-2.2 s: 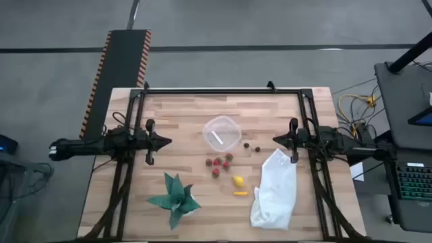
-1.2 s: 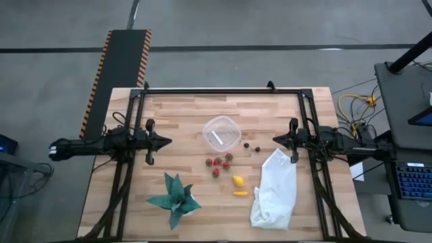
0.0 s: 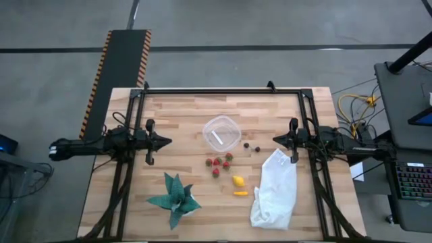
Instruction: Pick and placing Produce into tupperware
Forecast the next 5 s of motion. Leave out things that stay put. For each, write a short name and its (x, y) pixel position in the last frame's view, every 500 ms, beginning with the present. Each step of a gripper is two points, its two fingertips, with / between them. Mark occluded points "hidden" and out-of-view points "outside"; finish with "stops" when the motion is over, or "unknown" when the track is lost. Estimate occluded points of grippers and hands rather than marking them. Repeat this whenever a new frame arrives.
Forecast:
robot's left gripper: (173, 143)/(173, 143) (173, 143)/(173, 143) (173, 143)/(173, 143) (172, 141)/(172, 141) (171, 129)/(171, 131) (180, 123)/(181, 129) (183, 123)/(184, 129) (182, 122)/(183, 128) (183, 123)/(185, 129) stops
robot's right gripper: (272, 139)/(272, 139) (272, 139)/(272, 139) (272, 139)/(272, 139) (275, 135)/(275, 135) (277, 126)/(278, 121) (265, 129)/(266, 121) (261, 133)/(262, 127) (257, 138)/(258, 132) (253, 143)/(254, 138) (251, 146)/(252, 141) (249, 149)/(250, 145)

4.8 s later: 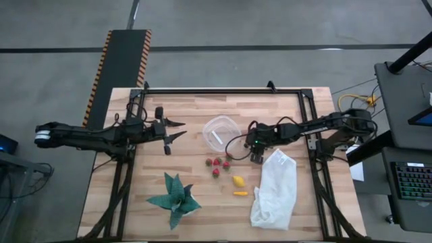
dark blackberry: (246, 145) (246, 145) (246, 145) (246, 146) hidden hidden (225, 128) hidden hidden hidden (225, 123)
robot's right gripper: (250, 149)/(251, 145) (250, 150)/(251, 145) (250, 150)/(251, 146) (250, 148)/(250, 148) (245, 144)/(245, 144) (235, 135)/(235, 135) (227, 126)/(227, 126) (222, 125)/(222, 125) (224, 122)/(224, 122) stops

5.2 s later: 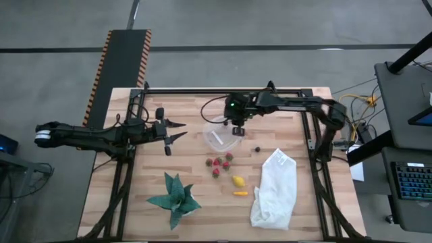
robot's right gripper: (231, 121)/(232, 119) (256, 128)/(256, 123) (260, 143)/(261, 135) (260, 150)/(261, 142) (259, 153)/(260, 146) (257, 153)/(258, 146) stops

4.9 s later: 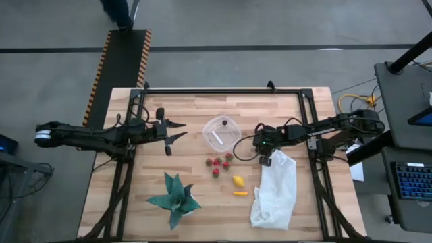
robot's right gripper: (257, 151)/(258, 148) (257, 150)/(257, 149) (257, 150)/(257, 149) (256, 150)/(256, 149) (256, 148)/(256, 148) (253, 149)/(254, 145) (253, 152)/(255, 142) (252, 152)/(253, 144) (253, 151)/(253, 146) (251, 148)/(252, 145) (240, 139)/(240, 136)

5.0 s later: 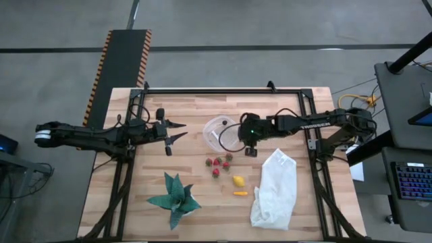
robot's right gripper: (240, 139)/(240, 136) (227, 131)/(227, 128) (223, 129)/(223, 126) (222, 129)/(222, 125) (222, 130)/(222, 124) (225, 127)/(226, 121) (244, 135)/(243, 129) (256, 156)/(254, 149) (251, 176)/(249, 166) (244, 180)/(245, 169) (240, 179)/(242, 169)

